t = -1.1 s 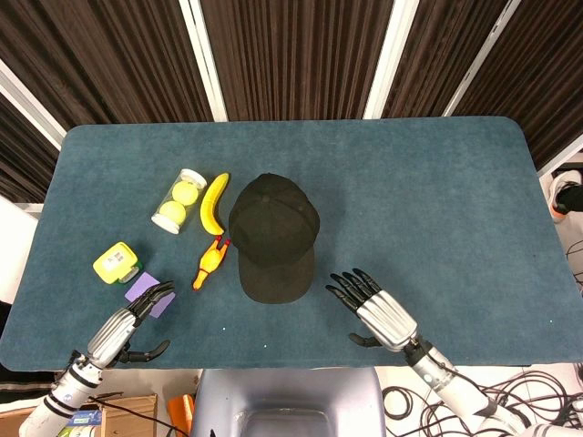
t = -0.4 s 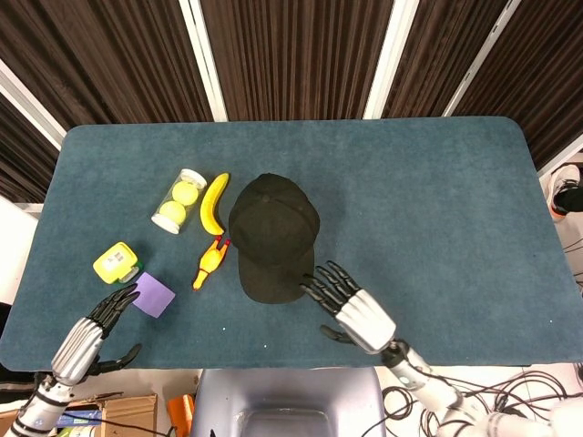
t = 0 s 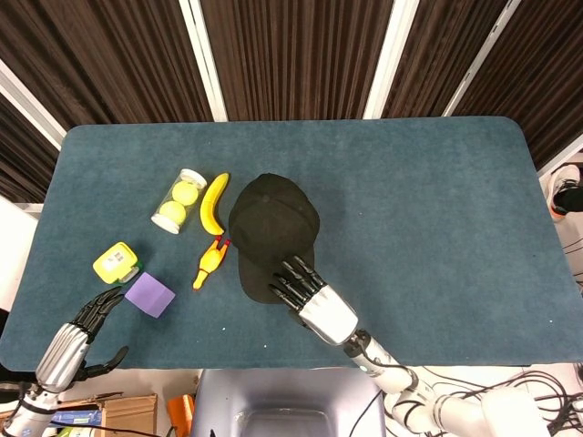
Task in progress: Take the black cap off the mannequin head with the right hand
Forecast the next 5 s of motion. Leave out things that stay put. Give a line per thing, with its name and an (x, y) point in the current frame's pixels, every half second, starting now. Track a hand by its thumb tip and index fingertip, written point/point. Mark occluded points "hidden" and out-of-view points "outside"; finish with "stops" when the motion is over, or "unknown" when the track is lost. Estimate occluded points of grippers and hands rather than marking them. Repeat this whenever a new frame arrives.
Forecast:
black cap: (274, 237) (274, 237) (272, 233) (271, 231) (271, 230) (273, 223) (277, 206) (322, 173) (404, 203) (399, 247) (399, 261)
left robot hand: (128, 347)/(124, 296) (124, 348)/(120, 296) (123, 348)/(118, 296) (122, 347)/(118, 296) (120, 347)/(115, 296) (118, 348)/(113, 297) (118, 348)/(113, 297) (115, 348)/(108, 297) (116, 351)/(111, 300) (113, 350)/(109, 300) (101, 357)/(100, 305)
right robot hand: (290, 311)/(269, 286) (283, 300)/(267, 280) (296, 289)/(283, 269) (300, 287)/(291, 270) (300, 285)/(294, 271) (299, 278)/(294, 268) (300, 261)/(293, 256) (325, 238)/(322, 229) (396, 244)/(392, 239) (396, 301)/(380, 264) (434, 339)/(428, 289)

